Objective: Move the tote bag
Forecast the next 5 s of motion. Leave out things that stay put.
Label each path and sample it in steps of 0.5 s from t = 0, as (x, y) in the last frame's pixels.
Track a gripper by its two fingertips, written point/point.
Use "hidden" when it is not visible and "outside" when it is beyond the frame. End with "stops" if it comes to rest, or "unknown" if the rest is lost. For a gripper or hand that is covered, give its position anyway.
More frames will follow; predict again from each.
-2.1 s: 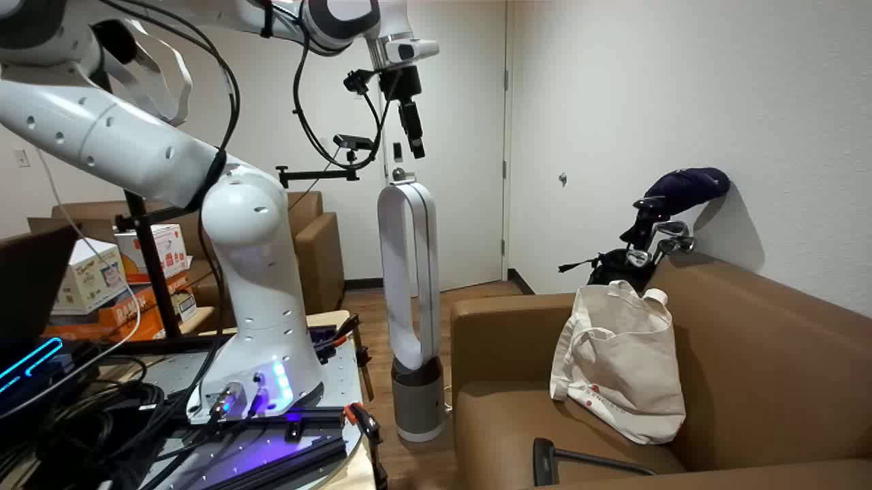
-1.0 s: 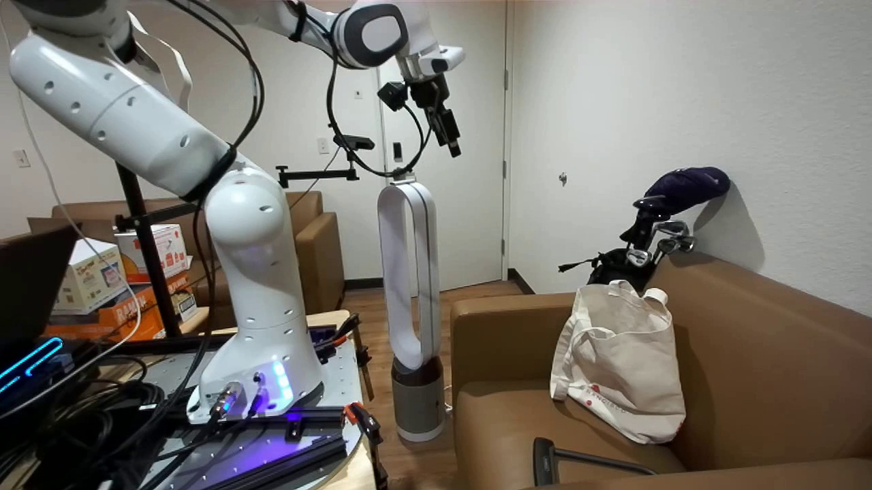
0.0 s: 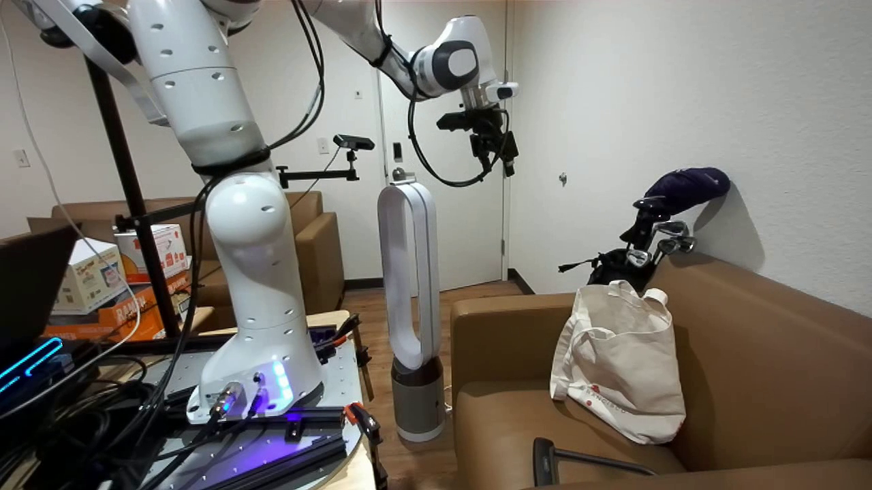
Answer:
gripper: (511, 176)/(491, 173) (568, 194)/(547, 198) (569, 200)/(548, 203) (572, 248)/(548, 249) (575, 256)/(548, 258) (568, 272)/(536, 275) (570, 280)/(539, 285) (568, 294)/(537, 298) (577, 297)/(547, 306) (586, 294)/(557, 306) (595, 311)/(570, 321)

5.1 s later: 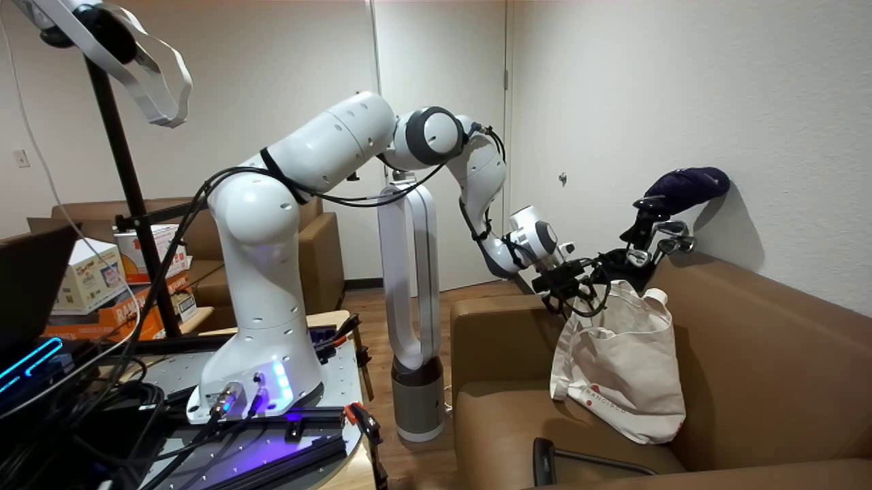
gripper: (594, 313)/(570, 322) (583, 319)/(573, 322) (567, 312)/(565, 313) (568, 304)/(566, 304) (564, 306)/(554, 307) (572, 304)/(549, 307) (576, 307)/(550, 311) (579, 299)/(549, 305) (586, 293)/(556, 300) (595, 308)/(564, 316) (591, 323)/(567, 328)

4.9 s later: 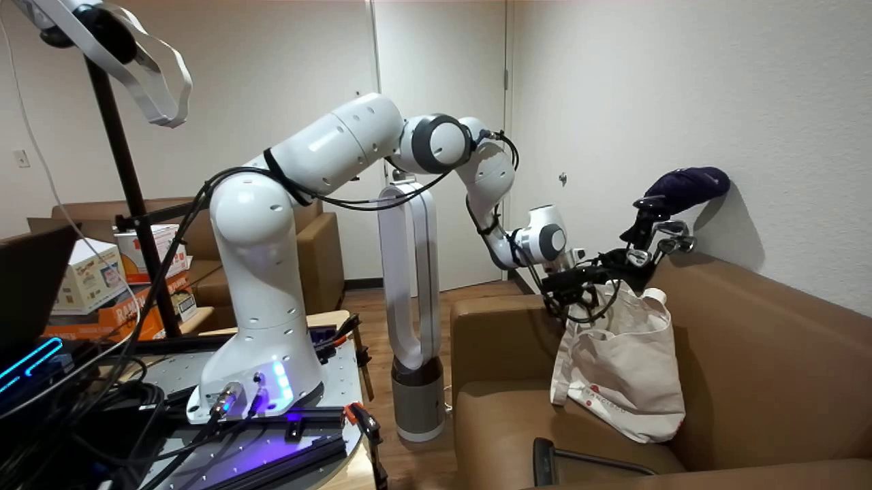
cream canvas tote bag: (621, 363) (620, 363) (619, 363) (618, 363) (617, 364) (615, 364) (602, 363) (582, 362) (561, 361) (550, 362) (545, 363)
gripper: (592, 322)/(566, 328) (586, 326)/(575, 329) (580, 327)/(578, 328) (569, 326)/(567, 327) (573, 330)/(572, 331) (573, 332)/(572, 332) (537, 320)/(537, 320) (500, 329)/(500, 330) (494, 335)/(494, 335) (494, 335)/(494, 336) (486, 343)/(487, 344)

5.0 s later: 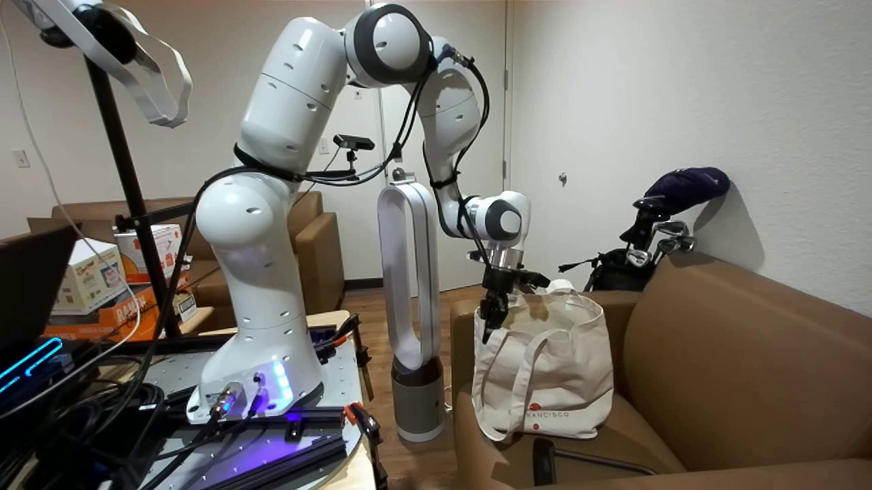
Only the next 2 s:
gripper: (486, 343)/(487, 344) (487, 340)/(488, 343) (507, 311)/(500, 317) (530, 275)/(510, 281) (552, 255)/(521, 260)

